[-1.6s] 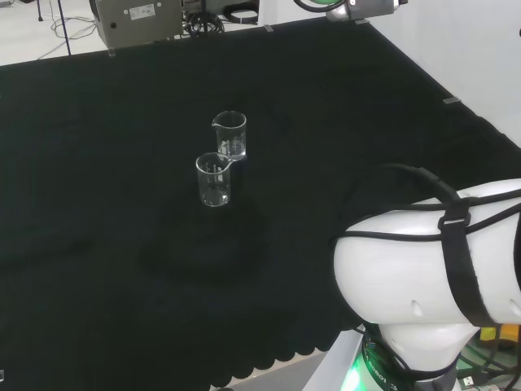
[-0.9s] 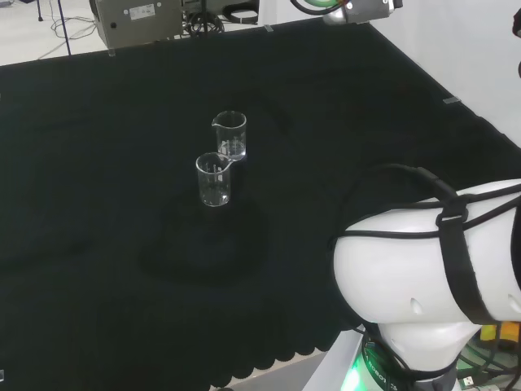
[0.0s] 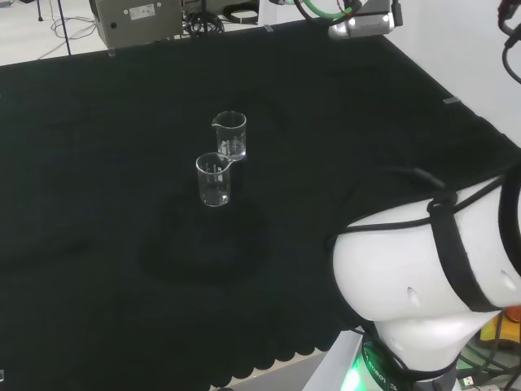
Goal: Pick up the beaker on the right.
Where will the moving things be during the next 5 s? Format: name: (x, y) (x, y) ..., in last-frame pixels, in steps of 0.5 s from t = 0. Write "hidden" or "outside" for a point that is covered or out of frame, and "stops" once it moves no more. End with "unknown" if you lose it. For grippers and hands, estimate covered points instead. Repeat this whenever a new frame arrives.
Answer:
robot's hand: outside outside (257, 24) (252, 21) (249, 81) (252, 96) (246, 115) (237, 119) (228, 123) (227, 124) (229, 118)

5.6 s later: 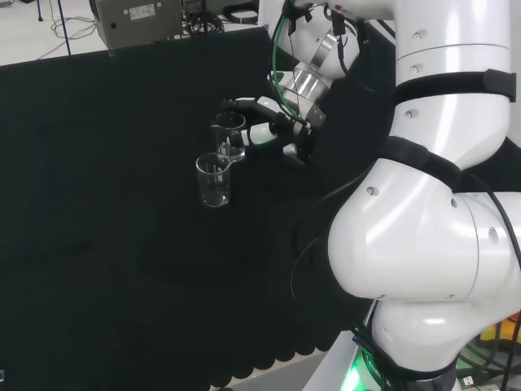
clear glass beaker: (230, 137) (230, 137) (229, 138) (230, 136) (230, 136) (229, 137) (227, 137) (232, 138) (244, 130) (256, 113) (264, 108)
robot's hand: (229, 127) (230, 130) (230, 131) (234, 128) (232, 130) (222, 130) (219, 133) (220, 132) (232, 130) (245, 111) (252, 109)

